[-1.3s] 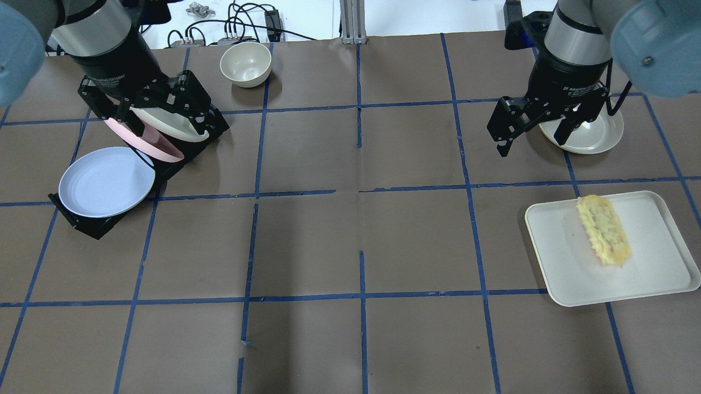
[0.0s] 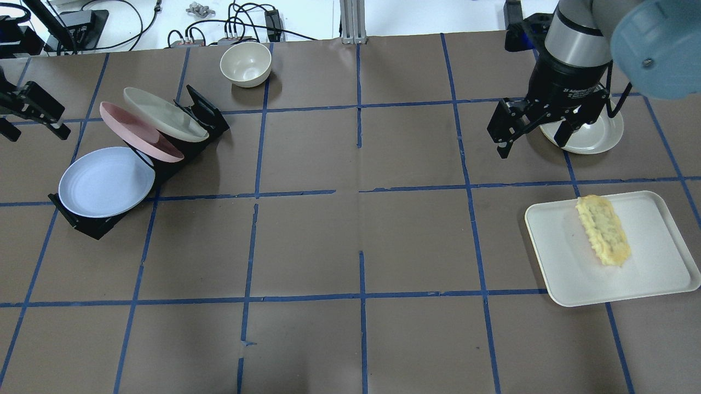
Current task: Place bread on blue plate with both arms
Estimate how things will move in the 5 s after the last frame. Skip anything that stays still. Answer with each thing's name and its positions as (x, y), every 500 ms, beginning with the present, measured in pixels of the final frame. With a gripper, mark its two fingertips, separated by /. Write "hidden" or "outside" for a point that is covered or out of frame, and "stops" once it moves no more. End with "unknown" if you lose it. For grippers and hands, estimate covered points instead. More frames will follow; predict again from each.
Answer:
blue plate: (106, 182) (106, 182) (106, 182) (106, 181) (103, 178) (99, 175) (82, 174) (86, 166) (139, 161) (245, 159) (327, 165)
long yellow bread: (603, 230) (603, 230) (603, 230) (603, 230) (603, 230) (603, 230) (599, 231) (589, 226) (573, 218) (552, 206) (537, 193)
robot's left gripper: (19, 138)/(64, 137) (13, 151)/(46, 150) (46, 159)/(71, 157) (68, 172)/(88, 169) (76, 174)/(83, 173) (70, 165)/(72, 165) (41, 166)/(43, 165) (20, 156)/(22, 156) (97, 140)/(100, 140) (210, 135)/(213, 135) (288, 152)/(291, 152)
robot's right gripper: (503, 154)/(556, 144) (523, 164)/(573, 153) (577, 187)/(620, 178) (590, 203)/(629, 194) (589, 217)/(626, 210) (582, 227)/(617, 221) (583, 232)/(613, 227) (589, 229)/(596, 228) (570, 211)/(578, 211) (546, 195)/(555, 194) (527, 181)/(538, 180)

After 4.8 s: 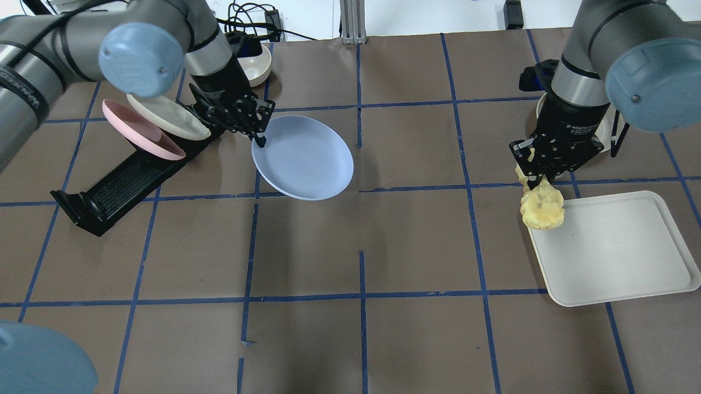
blue plate: (302, 158) (350, 173) (362, 189) stops
long yellow bread: (540, 200) (535, 187) (535, 185) (505, 183) (471, 182) (423, 184) (376, 186) (345, 187) stops
robot's left gripper: (258, 143)/(261, 143) (312, 164)/(315, 164) (325, 180)/(327, 180) (298, 173)/(326, 171) (226, 159)/(268, 155) (173, 141)/(225, 141) (161, 136)/(215, 135) (156, 134)/(211, 132) stops
robot's right gripper: (533, 188)/(543, 187) (526, 173)/(537, 171) (525, 170)/(537, 169) (522, 171)/(534, 170) (450, 164)/(462, 162) (358, 166)/(371, 163) (345, 178)/(361, 174) (335, 179)/(372, 170) (349, 165)/(387, 155) (397, 143)/(440, 133) (477, 158)/(529, 151)

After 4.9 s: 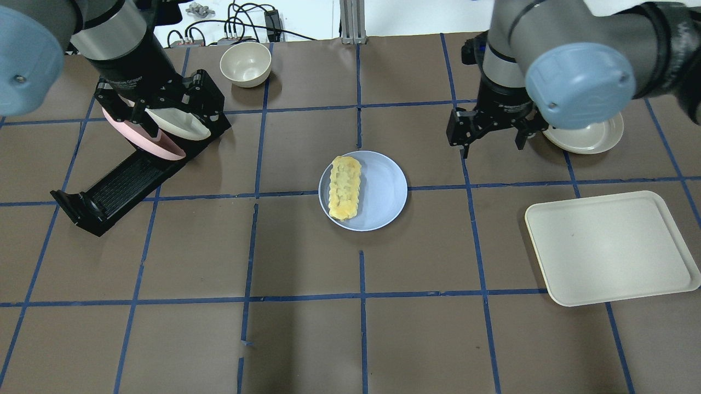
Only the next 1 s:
robot's right gripper: (466, 154)/(516, 146) (492, 162)/(545, 157) (492, 162)/(545, 154)

